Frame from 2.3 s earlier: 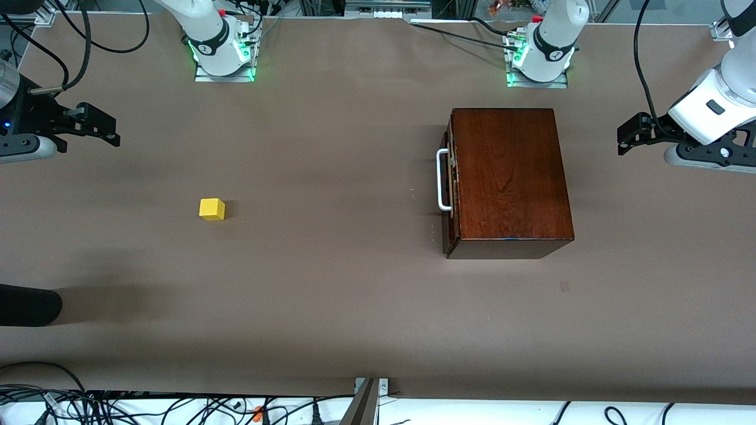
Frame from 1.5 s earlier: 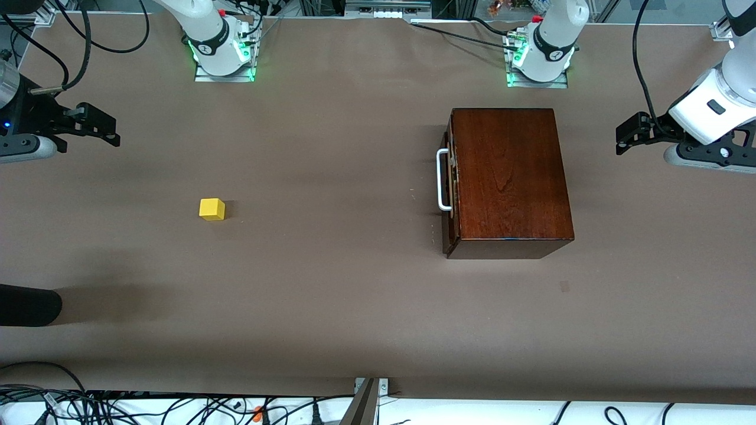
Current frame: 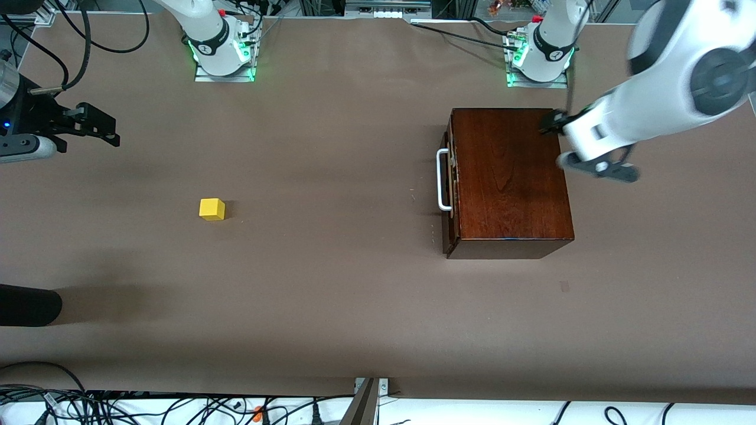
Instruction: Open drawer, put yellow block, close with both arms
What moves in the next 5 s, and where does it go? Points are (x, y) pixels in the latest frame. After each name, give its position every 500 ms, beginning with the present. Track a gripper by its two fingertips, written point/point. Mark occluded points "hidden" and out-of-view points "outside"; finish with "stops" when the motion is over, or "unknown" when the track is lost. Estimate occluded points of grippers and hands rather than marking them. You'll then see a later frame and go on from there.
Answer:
wooden drawer with white handle: (495, 182) (495, 182) (495, 182) (495, 182) (495, 182) (495, 182) (485, 182) (477, 182) (467, 182) (460, 182) (453, 182)
robot's left gripper: (543, 131)/(583, 142) (454, 150)/(493, 156) (414, 162)/(449, 163) (413, 169)/(447, 168) (411, 174)/(445, 174) (407, 175)/(439, 174) (395, 177)/(426, 175) (390, 178)/(422, 175) (379, 178)/(411, 175) (360, 176)/(393, 175) (362, 178)/(396, 176)

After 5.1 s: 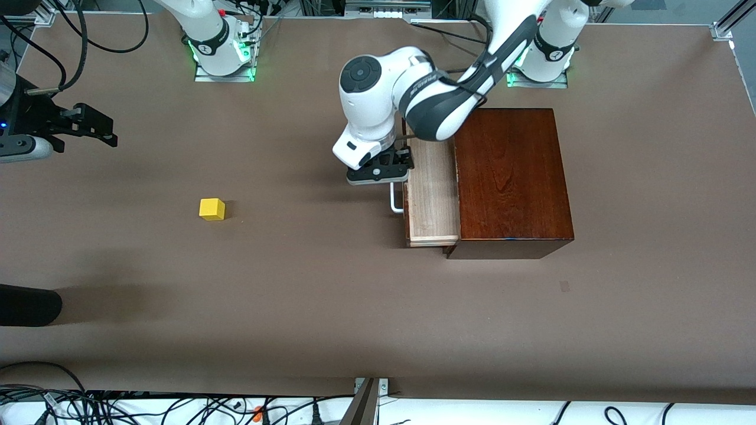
robot's left gripper: (366, 176)/(401, 173) (420, 175)/(459, 174) (492, 162)/(536, 166) (573, 149)/(620, 157) (616, 147)/(665, 154) (617, 139)/(665, 146) stops
robot's right gripper: (65, 148)/(114, 143) (68, 143)/(116, 138) (81, 153)/(127, 146) (101, 166)/(143, 159) (119, 173)/(158, 167) (151, 185)/(185, 181) (173, 196)/(205, 193) (192, 210)/(222, 207) (193, 214)/(223, 212) (199, 217)/(221, 216) (210, 224)/(227, 221)

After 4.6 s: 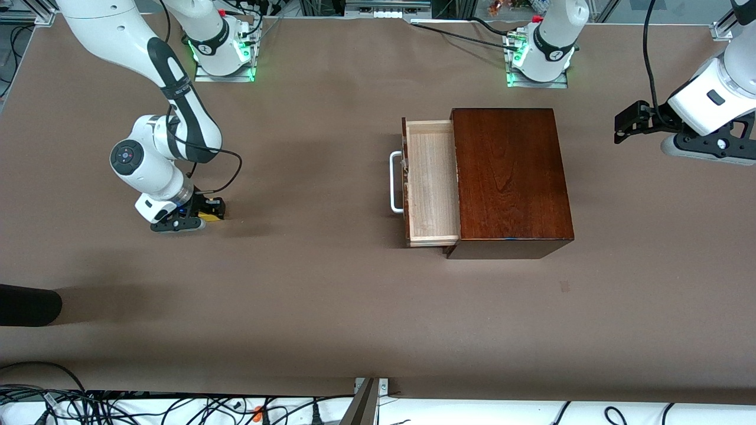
yellow block: (210, 210) (228, 215) (274, 206) (330, 194) (380, 180) (406, 156) (415, 158) (416, 164) stops
robot's right gripper: (201, 218)/(219, 217) (218, 224)/(236, 220) (268, 216)/(283, 203) (328, 204)/(339, 187) (385, 193)/(392, 175) (417, 162)/(420, 144) (422, 172)/(425, 154) stops

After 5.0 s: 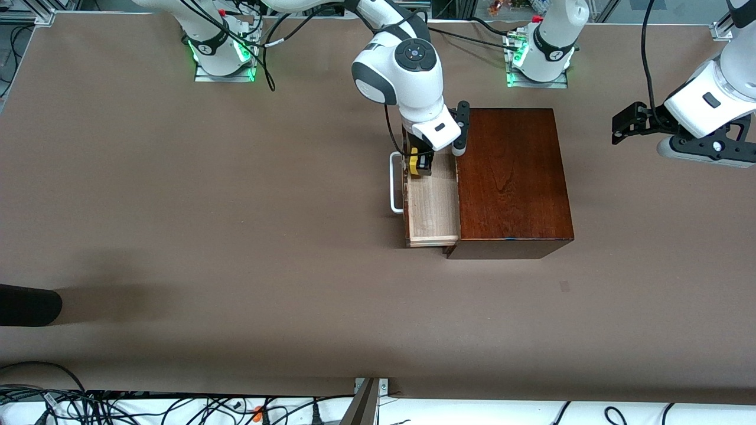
wooden drawer with white handle: (450, 182) (450, 182) (450, 182) (450, 182) (450, 182) (450, 182) (450, 182) (450, 182) (450, 182) (450, 182) (468, 182)
robot's left gripper: (615, 140)/(664, 147) (615, 140)/(664, 147) (615, 140)/(664, 147) (615, 139)/(664, 147) (610, 134)/(658, 142) (552, 101)/(594, 117) (474, 92)/(501, 125) (401, 131)/(413, 164) (379, 151)/(381, 183) (383, 167)/(380, 196) (398, 165)/(394, 195)
robot's right gripper: (427, 174)/(429, 157) (427, 178)/(429, 161) (427, 181)/(428, 164) (419, 189)/(420, 163) (415, 176)/(420, 145) (324, 210)/(346, 174) (204, 205)/(241, 170) (141, 185)/(184, 159) (125, 159)/(169, 150) (108, 154)/(154, 150) (87, 152)/(134, 152)

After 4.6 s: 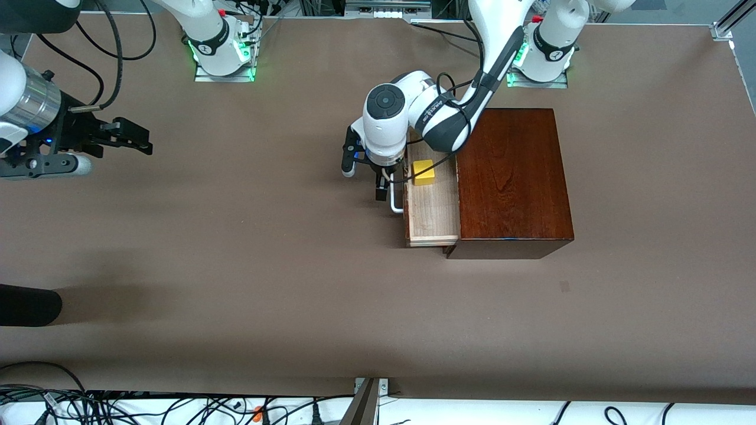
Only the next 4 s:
wooden drawer with white handle: (450, 182) (473, 182) (495, 182) stops
robot's left gripper: (385, 167)/(382, 196) (405, 166)/(402, 196) (434, 178)/(432, 210) (422, 169)/(423, 203) (478, 143)/(495, 179) (555, 142)/(595, 166) (625, 168)/(672, 173) (614, 161)/(660, 164) (617, 160)/(664, 162)
robot's right gripper: (104, 153)/(149, 150) (82, 152)/(129, 152) (77, 152)/(124, 153) stops

